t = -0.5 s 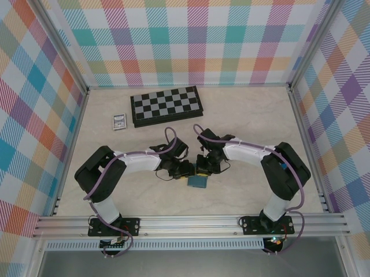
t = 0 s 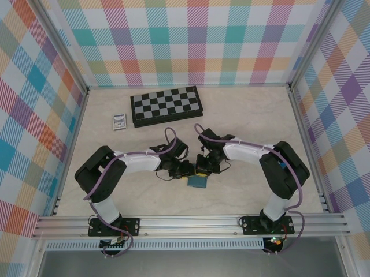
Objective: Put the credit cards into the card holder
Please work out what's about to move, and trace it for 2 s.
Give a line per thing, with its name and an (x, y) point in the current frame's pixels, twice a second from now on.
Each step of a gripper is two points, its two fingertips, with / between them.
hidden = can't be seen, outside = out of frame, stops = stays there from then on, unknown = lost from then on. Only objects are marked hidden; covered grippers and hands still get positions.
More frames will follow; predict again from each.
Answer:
robot's left gripper: (189, 177)/(193, 176) (188, 176)/(193, 175) (143, 149)/(162, 144) (104, 151)/(125, 145) (114, 139)/(134, 137)
robot's right gripper: (198, 175)/(198, 175) (196, 173)/(202, 175) (250, 138)/(270, 143) (246, 140)/(265, 141) (246, 133)/(264, 133)

